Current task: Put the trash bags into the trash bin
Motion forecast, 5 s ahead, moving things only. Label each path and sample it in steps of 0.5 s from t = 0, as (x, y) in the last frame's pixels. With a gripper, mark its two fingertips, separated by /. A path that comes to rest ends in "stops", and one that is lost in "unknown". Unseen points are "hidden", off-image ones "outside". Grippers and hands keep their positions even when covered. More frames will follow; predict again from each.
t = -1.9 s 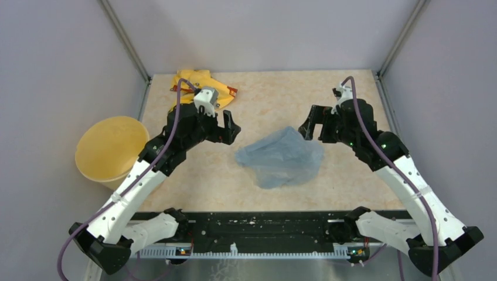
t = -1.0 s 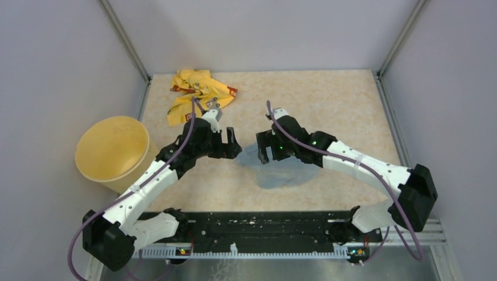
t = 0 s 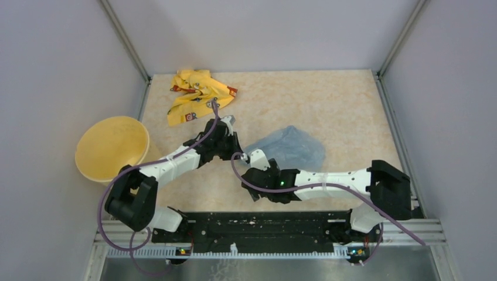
translucent blue trash bag: (284, 156) (283, 152) (278, 140) (278, 132) (278, 124) (277, 122) (277, 119) (276, 120) (278, 125) (283, 130) (286, 130)
robot's left gripper: (242, 156)/(244, 156) (242, 155)/(242, 155) (243, 127)/(245, 127) (227, 109)/(247, 110) (225, 134)/(240, 133) (246, 152)/(257, 149) (260, 138)/(268, 134) (261, 129)/(270, 123) (265, 124)/(265, 124) (235, 126)/(235, 126) (244, 132)/(244, 132)
robot's right gripper: (255, 188)/(272, 178) (268, 182)/(269, 182) (272, 140)/(272, 140) (280, 113)/(280, 113) (290, 112)/(291, 112) (285, 104)/(285, 104) (287, 104)/(287, 104) (277, 113)/(277, 114) (292, 113)/(292, 113) (334, 117)/(335, 117) (315, 122)/(324, 123)

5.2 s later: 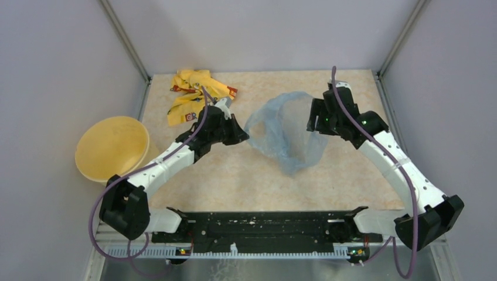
translucent blue trash bag: (287, 130) (287, 134) (286, 133) (283, 131) (280, 130) (282, 132) (284, 133) (294, 88) (284, 76) (315, 45) (305, 68)
robot's left gripper: (248, 136)/(248, 136) (248, 142)/(248, 142) (247, 144)/(247, 144) (242, 142)/(252, 142) (240, 131)/(250, 131) (246, 131)/(247, 131) (249, 132)/(249, 132) (253, 115)/(253, 115) (272, 68)/(272, 68) (255, 30)/(255, 30) (254, 142)/(254, 142)
robot's right gripper: (309, 124)/(327, 127) (310, 134)/(327, 138) (316, 129)/(317, 130) (308, 127)/(308, 127) (303, 135)/(303, 135) (300, 137)/(310, 135) (306, 132)/(323, 132) (315, 100)/(316, 100) (320, 68)/(321, 68) (357, 11)/(358, 11) (296, 150)/(296, 150)

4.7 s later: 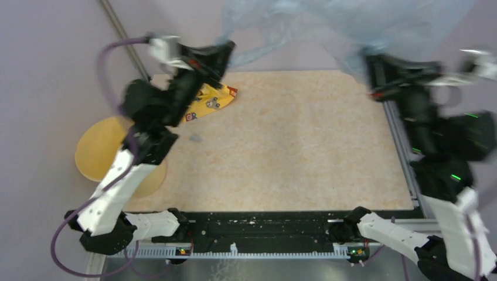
translucent blue trash bag: (342, 19) (274, 110) (270, 119) (270, 118) (273, 116) (280, 109) (286, 102) (286, 104) (285, 106) (286, 108) (290, 109)
yellow trash bin: (119, 154) (119, 154) (119, 154) (119, 154) (119, 154) (119, 154) (119, 154) (119, 154) (119, 154) (124, 153) (137, 150)
robot's left gripper: (237, 43)/(237, 43) (252, 122)/(252, 122) (253, 110)/(253, 110) (255, 111)/(255, 111) (253, 112)/(253, 112) (239, 110)/(245, 111) (200, 110)/(225, 109) (155, 126)/(181, 119) (133, 131)/(155, 121) (144, 132)/(150, 129) (161, 129)/(162, 129)
robot's right gripper: (356, 48)/(357, 48) (299, 105)/(299, 105) (296, 108)/(310, 107) (297, 112)/(313, 114) (290, 101)/(302, 105) (305, 86)/(305, 86) (298, 72)/(299, 72) (295, 78)/(295, 78) (292, 81)/(292, 81) (296, 83)/(296, 83) (304, 82)/(305, 82)

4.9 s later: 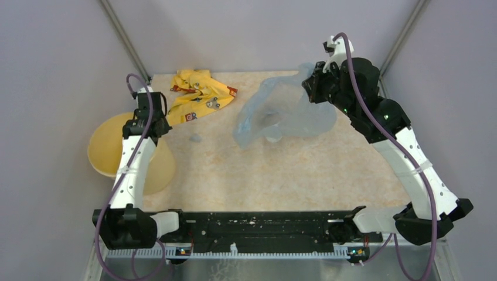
translucent blue trash bag: (287, 109) (305, 109) (340, 116) (367, 114) (367, 107) (362, 99) (363, 89) (368, 77) (363, 75) (343, 81) (304, 78)
yellow trash bin: (130, 152) (179, 133) (220, 133) (237, 132) (241, 132) stops
robot's left gripper: (159, 130)/(160, 129) (207, 117)/(208, 117) (252, 125)/(253, 125) (272, 133)/(273, 133) (272, 128)/(281, 132) (266, 112)/(285, 119) (253, 101)/(276, 113) (272, 87)/(295, 99) (266, 82)/(290, 94) (275, 79)/(275, 79) (225, 62)/(225, 62)
robot's right gripper: (303, 82)/(304, 82) (331, 75)/(331, 75) (368, 65)/(368, 65) (393, 52)/(393, 53) (398, 47)/(398, 47) (396, 40)/(397, 40) (395, 22)/(396, 22) (389, 6)/(390, 6) (384, 0)/(384, 0) outside outside

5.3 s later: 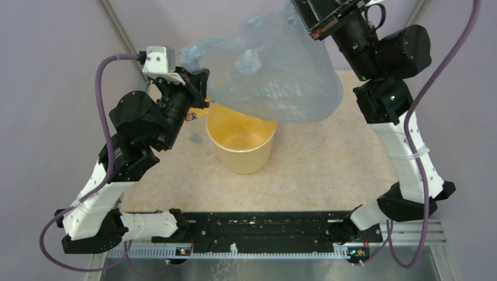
translucent blue trash bag: (272, 71) (252, 77) (251, 83) (265, 90) (257, 99) (252, 101) (250, 105) (248, 107) (246, 108) (236, 103) (225, 102)
robot's left gripper: (206, 69)/(206, 69) (204, 70)/(204, 70) (209, 80)/(209, 80) (207, 83)/(207, 83) (192, 97)/(192, 97) (190, 99)/(190, 99) (190, 99)/(190, 99) (191, 99)/(191, 99) (194, 100)/(194, 100) (200, 96)/(200, 96) (204, 95)/(204, 95)
robot's right gripper: outside (253, 2)/(253, 2) (256, 4)/(256, 4) (245, 16)/(246, 16) (224, 48)/(232, 44) (254, 63)/(272, 51) (289, 96)/(312, 83) (298, 123)/(324, 115) (294, 121)/(315, 120) (268, 108)/(270, 107) (245, 118)/(245, 118)

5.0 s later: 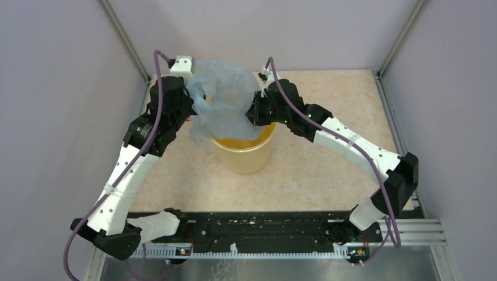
translucent blue trash bag: (224, 102) (228, 106) (230, 106) (232, 107) (232, 110) (233, 111) (236, 112) (243, 117) (249, 121) (247, 121) (245, 120)
yellow trash bin: (242, 132) (242, 132) (242, 132) (242, 132) (242, 132) (242, 132) (243, 133) (248, 136) (252, 140) stops
robot's left gripper: (204, 95)/(204, 95) (210, 96)/(210, 96) (212, 96)/(212, 96) (213, 96)/(213, 96) (216, 96)/(216, 96) (221, 101)/(221, 101) (227, 105)/(227, 105) (240, 112)/(240, 112) (247, 112)/(247, 112) (243, 110)/(243, 110) (243, 109)/(243, 109)
robot's right gripper: (245, 117)/(245, 117) (246, 126)/(256, 125) (253, 114)/(274, 111) (253, 97)/(265, 94) (257, 122)/(259, 121) (259, 108)/(275, 105) (270, 117)/(285, 116) (283, 122)/(283, 122) (280, 122)/(298, 118) (285, 129)/(302, 120) (256, 154)/(267, 141)

